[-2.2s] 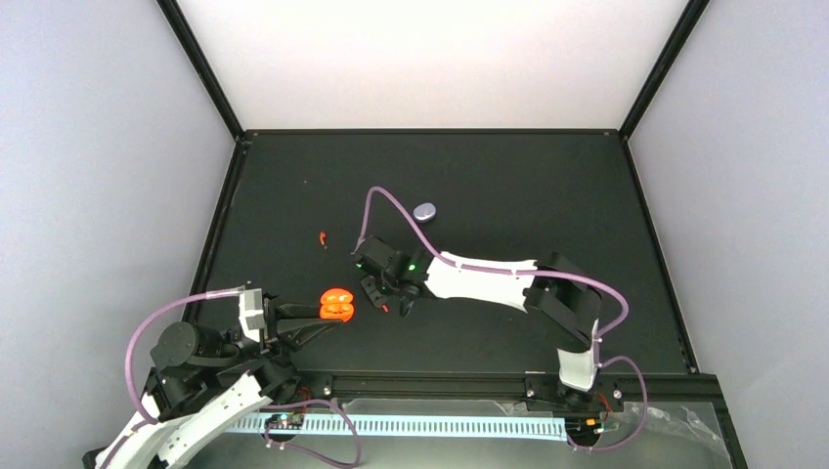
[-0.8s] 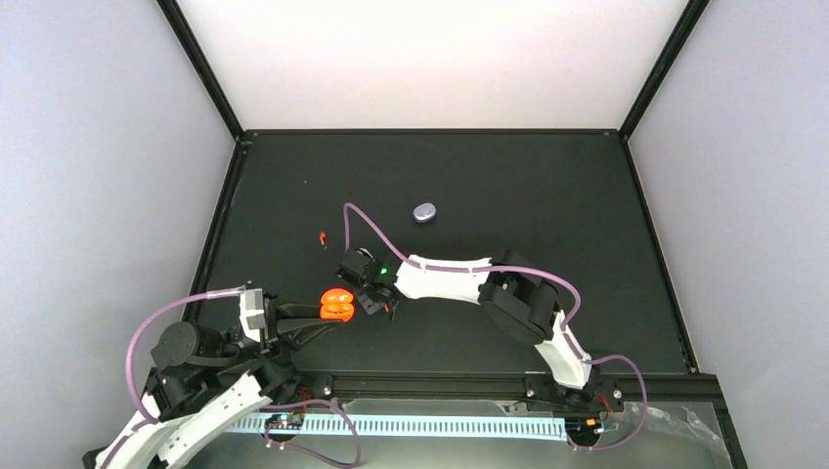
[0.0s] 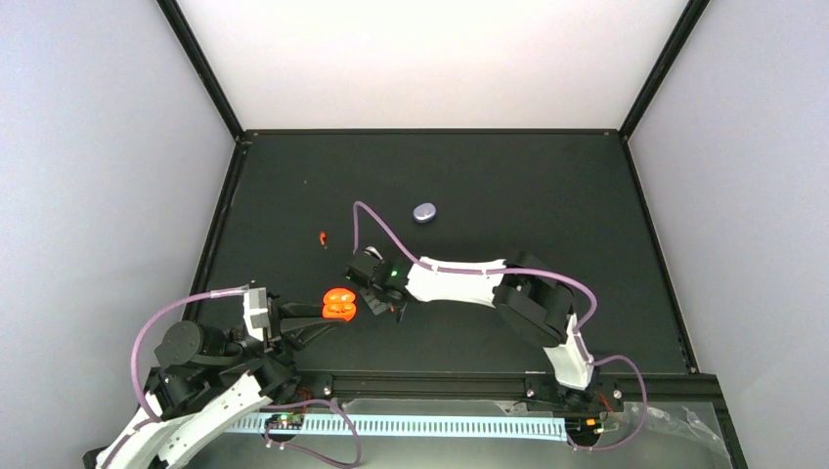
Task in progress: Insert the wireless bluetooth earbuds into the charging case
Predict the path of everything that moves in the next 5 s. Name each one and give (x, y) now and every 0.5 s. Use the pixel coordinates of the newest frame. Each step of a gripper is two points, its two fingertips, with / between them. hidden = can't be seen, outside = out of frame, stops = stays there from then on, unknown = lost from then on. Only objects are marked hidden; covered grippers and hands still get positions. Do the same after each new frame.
orange charging case: (339, 304) (345, 292) (375, 256) (395, 248) (391, 249) (381, 256) stops
orange earbud: (389, 306) hidden (455, 224) (436, 242) (399, 261) (379, 260) (373, 260) (372, 260) (372, 263) (378, 265) (385, 268)
left gripper: (347, 310)/(347, 320) (352, 298)/(353, 308) (382, 262)/(383, 273) (401, 254)/(402, 265) (397, 256)/(398, 268) (388, 263)/(388, 275) stops
right gripper: (368, 303)/(378, 314) (404, 271)/(410, 280) (451, 215)/(457, 230) (434, 233)/(437, 249) (399, 255)/(402, 267) (378, 252)/(377, 265) (371, 252)/(370, 266) (369, 253)/(369, 267) (369, 254)/(368, 269) (369, 258)/(367, 272) (370, 254)/(368, 282)

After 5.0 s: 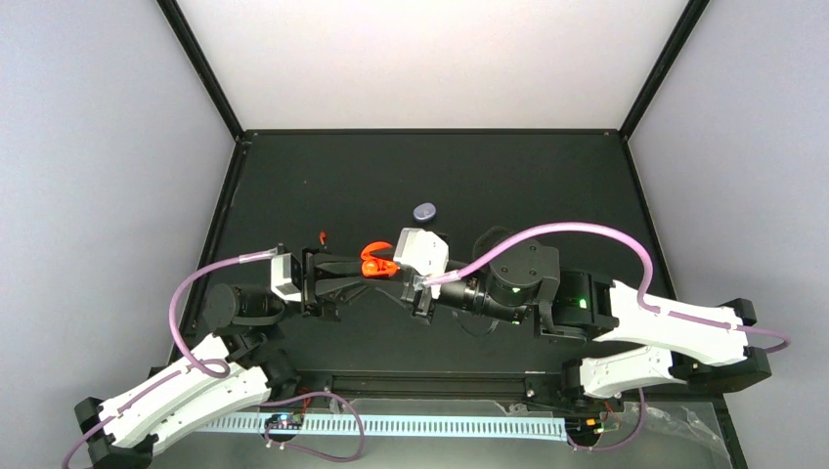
orange charging case: (378, 260) (373, 263) (364, 267) (335, 276) (319, 281) stops
orange earbud: (386, 268) (382, 270) (373, 272) (345, 280) (328, 285) stops
left gripper: (385, 267)/(385, 280) (380, 270)/(381, 281) (372, 274)/(373, 284) (343, 282)/(346, 292) (328, 286)/(330, 297) stops
right gripper: (370, 254)/(368, 282) (411, 220)/(389, 260) (431, 196)/(397, 243) (360, 220)/(351, 245) (308, 230)/(316, 242) (295, 228)/(296, 240) (287, 228)/(281, 240) (294, 229)/(289, 240) (303, 229)/(298, 241) (309, 222)/(305, 234) (308, 213)/(305, 224)

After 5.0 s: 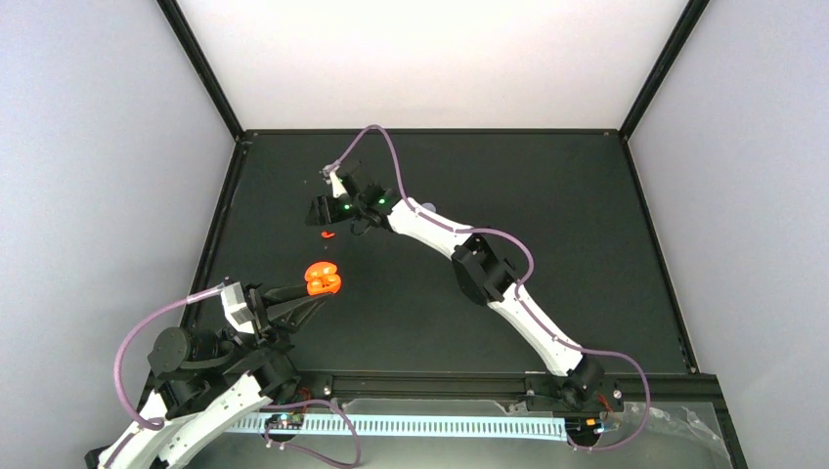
right gripper: (310, 214)/(307, 225) (313, 219)/(311, 230) (315, 226)/(313, 238) (318, 231)/(320, 242) (320, 235)/(327, 247) (323, 239)/(332, 250) (309, 228)/(311, 240) (297, 219)/(290, 231) (300, 222)/(292, 234) (303, 224)/(296, 235) (311, 221)/(306, 232)

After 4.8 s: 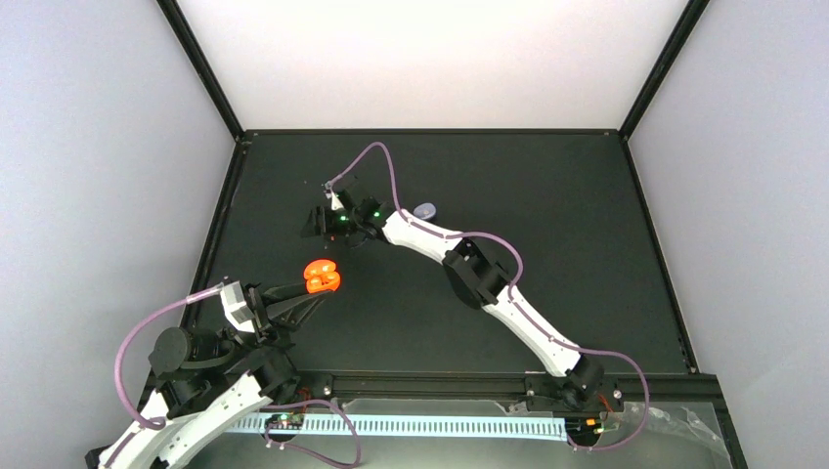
right gripper: (307, 224)/(302, 236) (316, 215)/(311, 227) (324, 208)/(320, 220) (324, 217)/(321, 229) (324, 226)/(323, 237) (329, 227)/(329, 238) (334, 227)/(338, 238) (332, 227)/(338, 239) (331, 228)/(335, 240) stops

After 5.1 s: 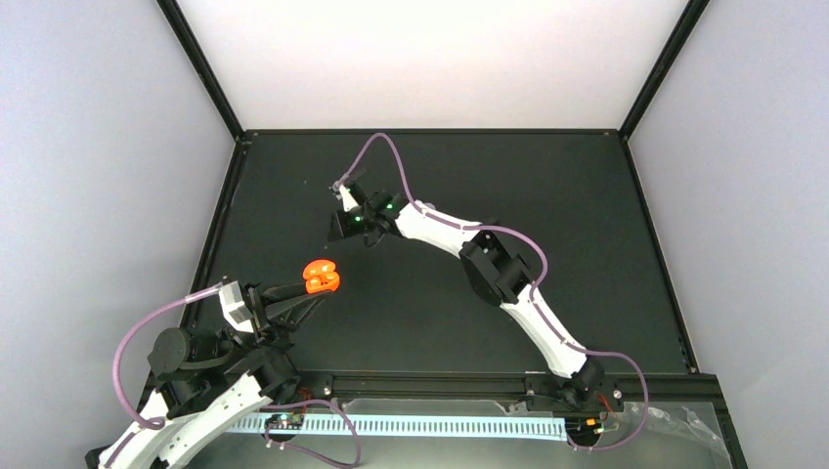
orange earbud: hidden (337, 233) (337, 233) (347, 233) hidden hidden (386, 231) (386, 231) (387, 232) hidden (385, 234)
right gripper: (330, 229)/(328, 241) (302, 209)/(294, 220) (305, 213)/(297, 224) (311, 214)/(303, 225) (333, 216)/(327, 228) (357, 216)/(351, 228) (359, 208)/(358, 220) (362, 218)/(364, 231) (367, 229)/(369, 242) (369, 231)/(374, 243) (372, 226)/(380, 237)

